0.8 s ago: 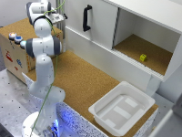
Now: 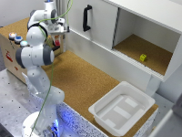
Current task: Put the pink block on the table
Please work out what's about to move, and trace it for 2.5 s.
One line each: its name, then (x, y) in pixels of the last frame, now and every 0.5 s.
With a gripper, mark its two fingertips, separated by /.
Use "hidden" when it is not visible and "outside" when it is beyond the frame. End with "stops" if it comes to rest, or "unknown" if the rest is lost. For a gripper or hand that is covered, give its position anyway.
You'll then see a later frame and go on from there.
pink block: (57, 43) (64, 52) (71, 61) (77, 69) (80, 72) (82, 74)
gripper: (59, 38)/(55, 39) (67, 51)/(63, 50) (73, 61)/(69, 60) (80, 66)/(76, 65) (83, 69)/(80, 67) (85, 72)/(82, 70)

